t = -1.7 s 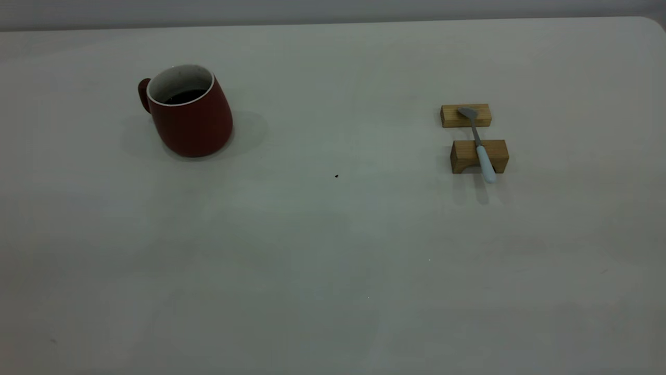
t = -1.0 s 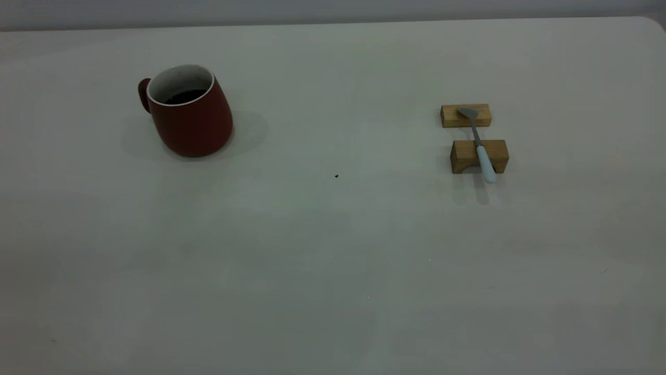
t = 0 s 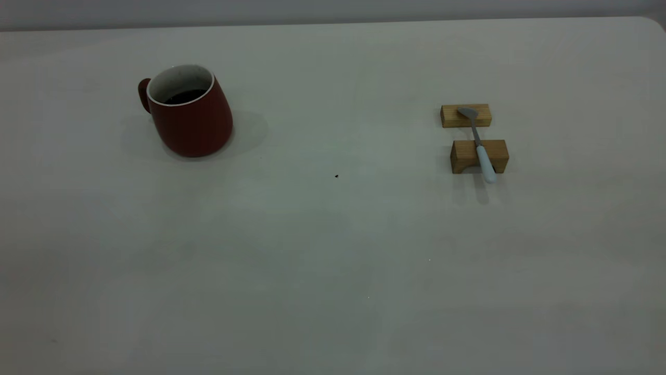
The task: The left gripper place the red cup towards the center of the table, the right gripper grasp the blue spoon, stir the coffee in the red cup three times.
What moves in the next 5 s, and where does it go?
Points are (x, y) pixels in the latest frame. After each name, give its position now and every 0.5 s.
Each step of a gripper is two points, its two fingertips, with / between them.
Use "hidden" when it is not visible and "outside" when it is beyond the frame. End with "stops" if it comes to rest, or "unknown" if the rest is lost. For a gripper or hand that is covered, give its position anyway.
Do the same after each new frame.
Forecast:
red cup: (188, 110) (188, 110) (188, 110) (188, 110) (188, 110) (188, 110) (197, 110) (232, 110) (279, 108) (306, 108) (329, 107)
robot's left gripper: outside outside outside outside (60, 50)/(78, 74) (139, 58)/(139, 86) (148, 77)/(145, 105) (197, 89)/(193, 116) (267, 87)/(264, 117) (292, 88)/(291, 118) outside

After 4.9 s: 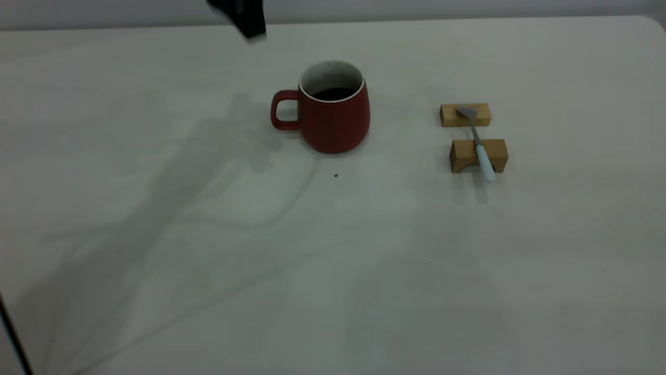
robot's left gripper: outside/(263, 30) outside outside outside outside outside outside outside stops
robot's right gripper: outside outside outside outside outside outside outside outside (637, 46)/outside (461, 130)/(502, 130) (470, 147)/(510, 142)

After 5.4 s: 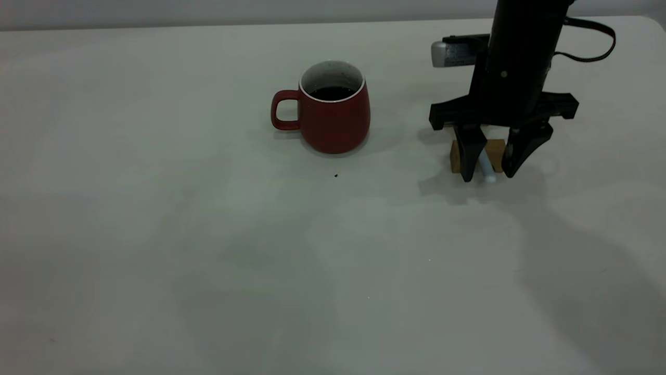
blue-handled spoon: (479, 145) (475, 142) (392, 81) (311, 23) (309, 16) (308, 11) (330, 36) (328, 69) (322, 65) (309, 66) (324, 66)
robot's right gripper: (467, 174)/(507, 170) (477, 179)/(494, 177) (463, 102)/(475, 102) (288, 25)/(296, 37) outside outside (294, 5)/(293, 13) (316, 27)/(314, 34) (293, 25)/(292, 34) (310, 39)/(309, 47) (323, 30)/(322, 37)

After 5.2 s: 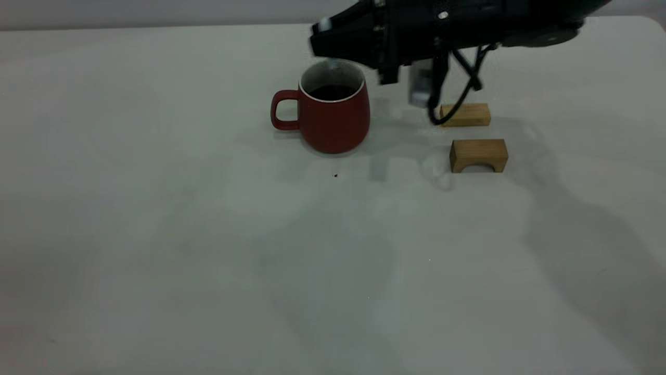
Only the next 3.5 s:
blue-handled spoon: (333, 65) (331, 55) (332, 71) (327, 92) (324, 100) stops
robot's right gripper: (313, 39)/(311, 46) (315, 17)/(314, 25) (314, 41)/(313, 49) (320, 51)/(340, 90) outside outside outside outside

